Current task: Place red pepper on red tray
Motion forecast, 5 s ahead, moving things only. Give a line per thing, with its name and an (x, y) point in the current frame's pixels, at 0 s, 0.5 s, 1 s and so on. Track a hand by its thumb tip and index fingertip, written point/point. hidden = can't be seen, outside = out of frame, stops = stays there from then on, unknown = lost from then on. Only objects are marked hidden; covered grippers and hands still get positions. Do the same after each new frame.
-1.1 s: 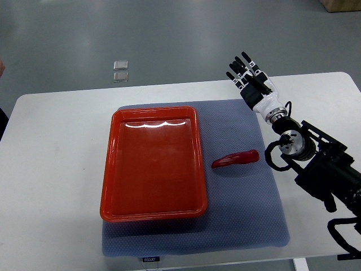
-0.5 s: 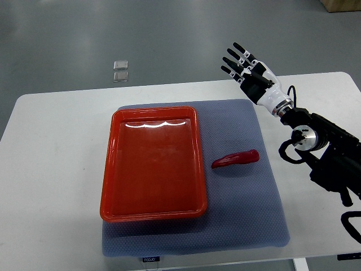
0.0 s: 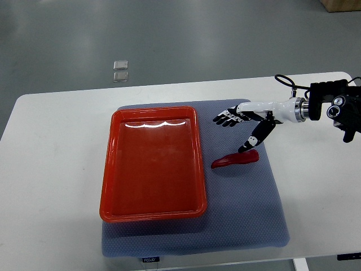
red pepper: (236, 159) (236, 159) (236, 159) (239, 159) (242, 159) (242, 146) (221, 112) (169, 126) (161, 150) (168, 156) (168, 156)
black and white robot hand: (240, 150)/(215, 120) (242, 163)/(216, 133) (245, 169)/(220, 139) (247, 168)/(226, 146) (248, 165)/(232, 153) (247, 151)/(232, 141) (226, 118)/(211, 108) (175, 131)/(160, 121) (167, 153)/(150, 144) (167, 151)/(147, 133) (148, 109)/(135, 76)

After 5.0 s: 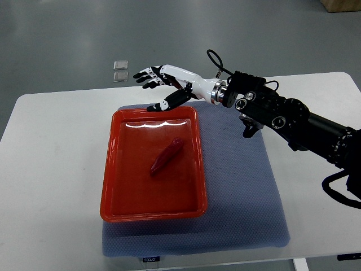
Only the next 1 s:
black and white robot hand: (148, 109)/(135, 76) (241, 99)/(216, 61) (272, 103)/(246, 63)

